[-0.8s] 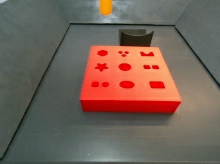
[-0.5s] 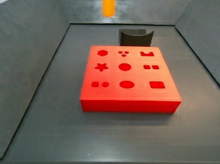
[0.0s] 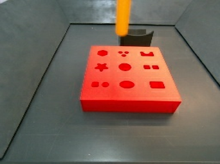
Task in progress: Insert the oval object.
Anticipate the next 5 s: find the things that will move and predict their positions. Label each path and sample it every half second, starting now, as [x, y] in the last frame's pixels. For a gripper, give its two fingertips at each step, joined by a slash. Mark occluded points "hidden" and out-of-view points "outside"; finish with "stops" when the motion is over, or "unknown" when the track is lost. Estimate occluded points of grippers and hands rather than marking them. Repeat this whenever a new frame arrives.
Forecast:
orange oval peg: [123, 17] [137, 24] [149, 32] [147, 38] [148, 45] [147, 53] [140, 56] [132, 60] [132, 63] [131, 70] hidden
gripper: outside [149, 13]/[128, 11] [159, 27]/[140, 23] [155, 34]/[141, 28] [154, 44]/[145, 36] [150, 51]/[146, 43] [134, 56]/[135, 47] [132, 59]/[133, 51] [132, 63]/[133, 54] [130, 69]/[131, 60] [128, 79]/[129, 70]

